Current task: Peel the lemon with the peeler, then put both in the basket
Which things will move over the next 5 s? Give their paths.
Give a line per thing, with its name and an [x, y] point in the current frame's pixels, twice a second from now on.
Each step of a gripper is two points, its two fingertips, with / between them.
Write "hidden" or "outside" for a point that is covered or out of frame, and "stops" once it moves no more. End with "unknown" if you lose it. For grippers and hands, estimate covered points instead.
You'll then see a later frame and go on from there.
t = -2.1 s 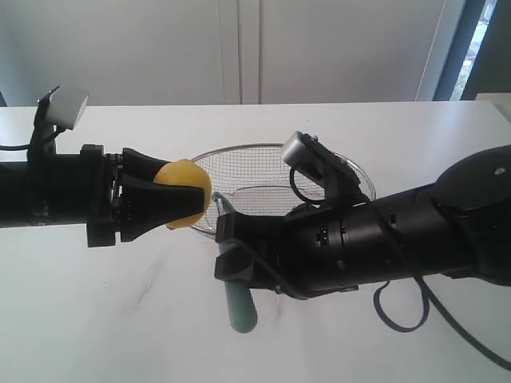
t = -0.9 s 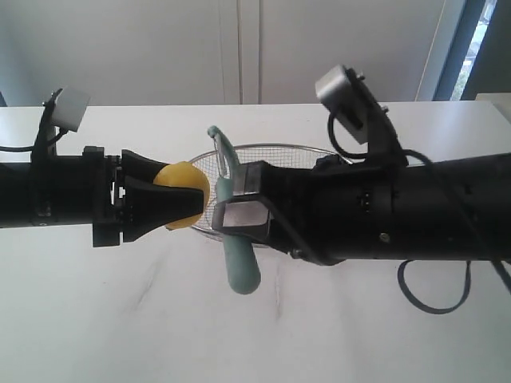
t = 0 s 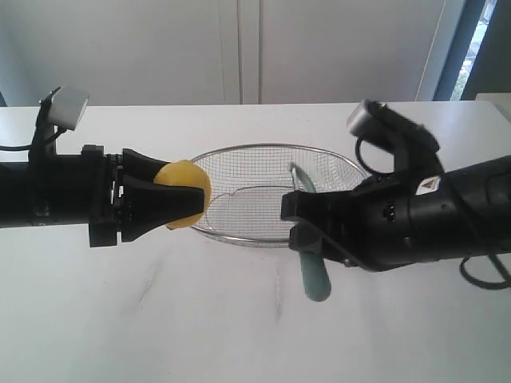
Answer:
teal peeler: [308, 232] [228, 264] [221, 245] [224, 213] [234, 190] [269, 190] [316, 201] [331, 226] [271, 246] [246, 241] [240, 209]
robot's right gripper: [290, 242]/[310, 247] [211, 271]/[231, 277] [201, 253]/[221, 259] [207, 228]/[227, 235] [222, 194]/[243, 200] [232, 170]/[253, 177] [297, 174]/[319, 177] [318, 240]/[339, 244] [253, 253]/[273, 259] [222, 249]/[241, 256] [226, 224]/[244, 232]

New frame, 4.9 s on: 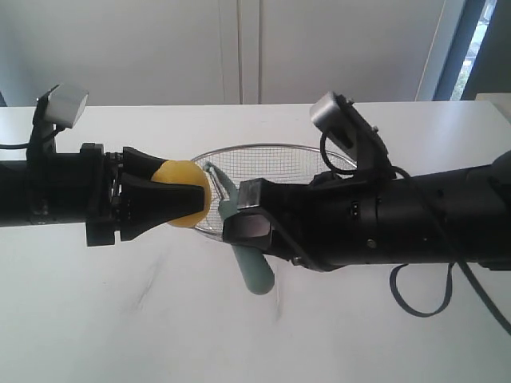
yellow lemon: [181, 194] [181, 192] [163, 180] [96, 175] [54, 195] [51, 199] [52, 199] [52, 202] [53, 203] [51, 201] [44, 193]
teal peeler: [240, 228] [254, 149] [315, 146] [351, 164] [309, 136] [295, 130] [301, 177] [301, 197] [293, 203] [284, 204] [284, 204]
robot's left gripper: [197, 178]/[206, 197] [197, 178]/[206, 197] [193, 152]/[200, 181] [95, 150]/[124, 184] [57, 174]/[87, 215] [64, 174]/[93, 212] [66, 174]/[95, 211] [66, 174]/[95, 211] [67, 178]/[95, 216] [65, 176]/[93, 214] [55, 167]/[87, 206]
robot's right gripper: [224, 232]/[242, 240] [238, 125]/[259, 130] [320, 174]/[342, 168] [347, 191]/[369, 183] [304, 152]/[325, 143] [283, 140]/[298, 130] [298, 192]/[311, 183] [297, 211]/[310, 202] [288, 214]/[316, 195] [317, 148]/[344, 132] [386, 146]/[387, 146]

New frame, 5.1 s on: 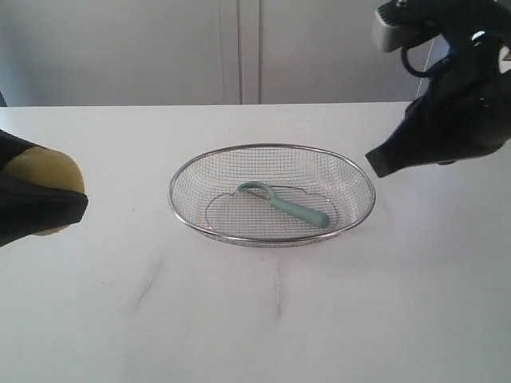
yellow lemon: [42, 191] [42, 187] [68, 159] [106, 135] [191, 130] [219, 155] [223, 182] [224, 194] [224, 195] [246, 196] [254, 197]
robot's left gripper: [55, 166]/[86, 205] [53, 161]/[86, 199] [54, 136]/[91, 168] [115, 123]/[147, 148] [199, 115]/[232, 139] [219, 146]/[251, 166] [222, 173]/[251, 193] [222, 188]/[251, 207] [223, 186]/[252, 205] [222, 183]/[262, 206] [213, 144]/[243, 160]
robot's right gripper: [402, 150]/[402, 150] [457, 153]/[457, 153] [463, 149]/[463, 149] [463, 149]/[463, 149] [463, 149]/[463, 149] [463, 149]/[463, 149] [463, 149]/[463, 149] [463, 149]/[463, 149] [463, 149]/[463, 149] [462, 147]/[462, 147] [460, 143]/[460, 143]

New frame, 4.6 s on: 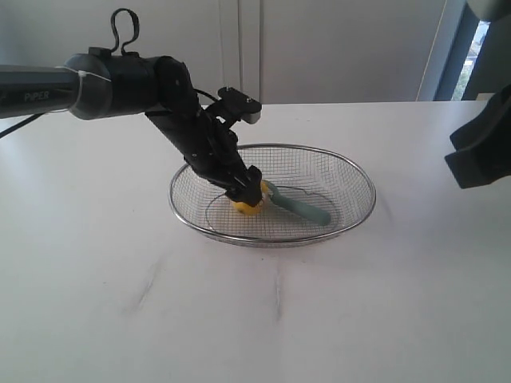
robot's left gripper: [223, 177]/[263, 200] [205, 141]/[228, 154] [176, 140]/[178, 141] [175, 140]/[178, 141] [175, 140]/[178, 141] [175, 140]/[178, 141] [211, 94]/[214, 95] [161, 95]/[164, 97] [26, 209]/[30, 209] outside outside

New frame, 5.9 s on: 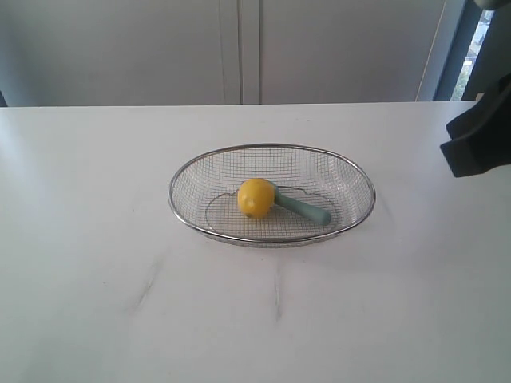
robot's right gripper: [457, 136]/[457, 136] [457, 136]/[457, 136] [457, 136]/[457, 136] [457, 136]/[457, 136] outside outside outside outside outside outside outside

